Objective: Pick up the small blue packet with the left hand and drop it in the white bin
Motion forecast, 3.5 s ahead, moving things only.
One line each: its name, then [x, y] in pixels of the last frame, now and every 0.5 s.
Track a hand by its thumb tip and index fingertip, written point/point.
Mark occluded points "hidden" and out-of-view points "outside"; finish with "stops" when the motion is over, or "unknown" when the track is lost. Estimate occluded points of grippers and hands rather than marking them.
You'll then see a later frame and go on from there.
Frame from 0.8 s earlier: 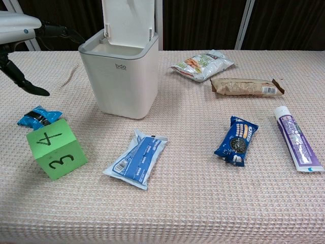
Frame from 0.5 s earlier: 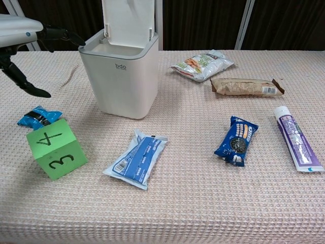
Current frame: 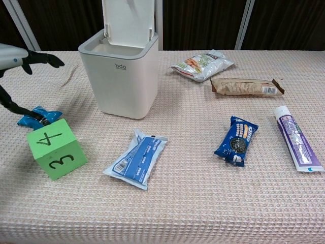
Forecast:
small blue packet: [40, 118] [40, 117] [40, 119] [22, 75] [56, 29] [106, 26] hidden hidden
left robot hand: [43, 118]/[63, 65] [30, 135]/[64, 98] [30, 133]/[54, 111] [14, 87]/[38, 66] [55, 40]/[72, 20] [115, 23]/[122, 10] [100, 38]/[106, 8] [66, 51]/[76, 0]

